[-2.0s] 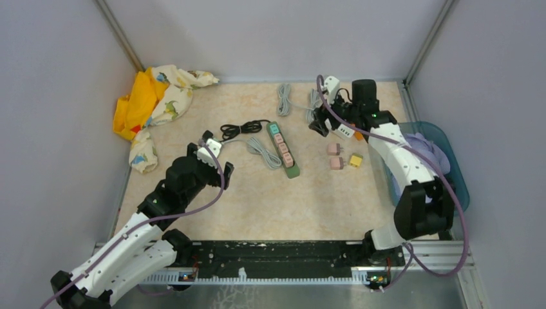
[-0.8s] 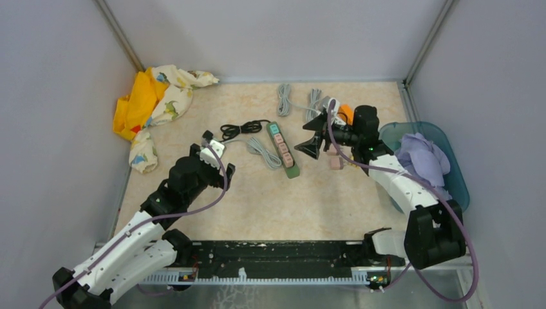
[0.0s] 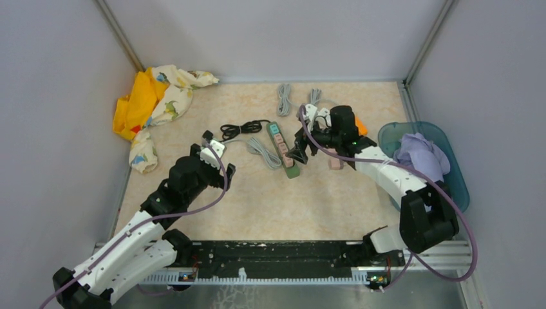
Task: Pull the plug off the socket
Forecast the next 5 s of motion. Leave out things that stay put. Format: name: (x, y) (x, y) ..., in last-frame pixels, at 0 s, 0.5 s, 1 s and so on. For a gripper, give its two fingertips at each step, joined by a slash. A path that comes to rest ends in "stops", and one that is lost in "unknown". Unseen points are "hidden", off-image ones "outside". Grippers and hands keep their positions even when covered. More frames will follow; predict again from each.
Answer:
green power strip: (282, 149) (282, 149) (282, 149) (282, 149) (282, 149) (282, 149) (283, 149) (288, 149) (293, 149) (291, 155) (288, 163)
pink plug: (288, 162) (288, 162) (288, 162) (288, 162) (288, 162) (289, 162) (291, 161) (297, 159) (303, 157) (305, 162) (306, 168)
grey cable bundle: (264, 153) (264, 153) (264, 153) (264, 153) (264, 153) (264, 153) (264, 153) (264, 153) (264, 153) (262, 158) (260, 165)
robot's right gripper: (285, 154)/(294, 136) (285, 152)/(295, 133) (283, 139)/(300, 123) (273, 149)/(291, 135) (277, 155)/(293, 144) (278, 155)/(292, 145) (281, 154)/(291, 146) (282, 156)/(293, 147) (291, 153)/(301, 144) (294, 159)/(301, 148) (292, 165)/(294, 160)

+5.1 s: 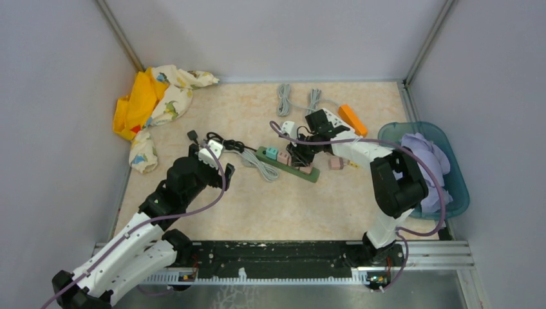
green power strip: (288, 164) (288, 164) (288, 164) (286, 167) (279, 176) (279, 183) stops
pink plug: (306, 169) (306, 169) (306, 170) (305, 171) (301, 177) (301, 180) stops
grey cable bundle: (259, 166) (259, 166) (259, 166) (256, 171) (249, 185) (245, 201) stops
robot's left gripper: (210, 156)/(233, 168) (210, 156)/(233, 168) (210, 156)/(233, 168) (210, 156)/(233, 168) (210, 156)/(233, 168) (210, 156)/(233, 168) (215, 156)/(237, 170) (238, 158)/(254, 174) (251, 164)/(264, 182) (256, 157)/(268, 179) (256, 163)/(266, 185)
robot's right gripper: (291, 165)/(293, 160) (292, 165)/(293, 160) (289, 173)/(293, 159) (290, 171)/(293, 162) (285, 183)/(285, 173) (287, 189)/(284, 179) (294, 192)/(289, 173) (298, 176)/(293, 155) (298, 190)/(292, 165) (299, 185)/(295, 160) (305, 178)/(304, 153)

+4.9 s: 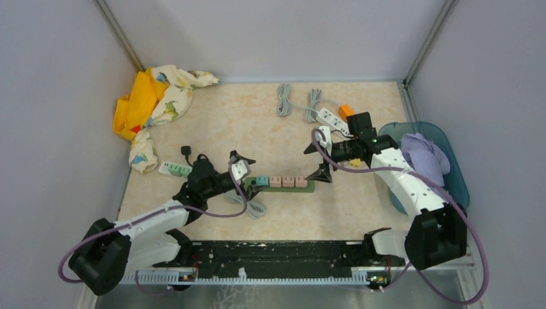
robot's left gripper: (256, 162)/(267, 184) (259, 165)/(269, 187) (266, 166)/(272, 190) (273, 167)/(276, 186) (274, 173)/(276, 187) (275, 178)/(276, 185) (283, 182)/(284, 189) (285, 177)/(289, 193) (279, 164)/(287, 187) (287, 168)/(291, 186) (289, 182)/(290, 188)
robot's right gripper: (305, 178)/(304, 153) (305, 177)/(304, 153) (306, 178)/(304, 154) (306, 179)/(305, 154) (306, 179)/(305, 154) (306, 179)/(305, 155) (311, 187)/(309, 164) stops

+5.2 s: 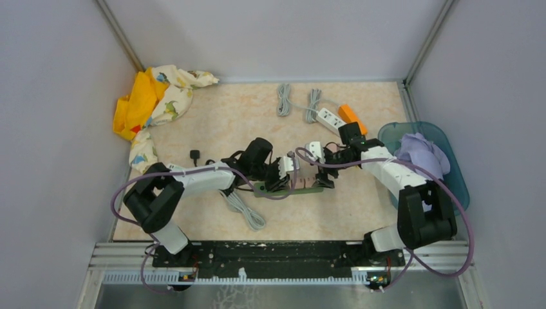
robot's right gripper: (312, 185)/(310, 165) (308, 184)/(307, 178) stops

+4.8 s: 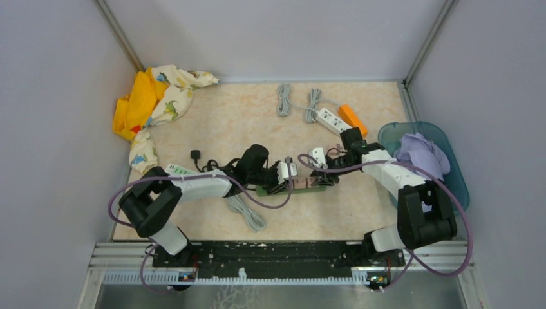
pink plug: (314, 182) (314, 182) (311, 183) (316, 181) hidden hidden hidden hidden (340, 149) hidden hidden
robot's right gripper: (311, 183)/(310, 178) (310, 182)/(309, 176) (307, 185)/(306, 179) (312, 183)/(311, 177) (316, 174)/(315, 168) (321, 155)/(323, 150) (337, 137)/(342, 134) (344, 143)/(352, 140) (341, 143)/(352, 138) (324, 151)/(330, 141) (321, 156)/(326, 145)

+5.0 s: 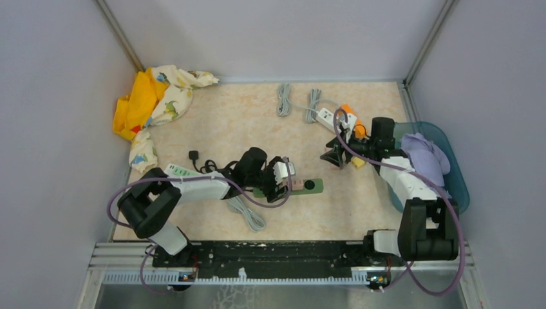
robot's left gripper: (284, 176)/(288, 195) (275, 170)/(282, 191) (258, 171)/(270, 193) (261, 174)/(271, 195) (263, 176)/(272, 196) (263, 174)/(273, 197) (267, 173)/(276, 196) (271, 173)/(279, 197) (273, 174)/(280, 198) (281, 172)/(285, 191) (282, 177)/(285, 191)
robot's right gripper: (321, 156)/(326, 145) (317, 161)/(321, 149) (306, 178)/(306, 161) (297, 192)/(295, 177) (295, 188)/(294, 182) stops

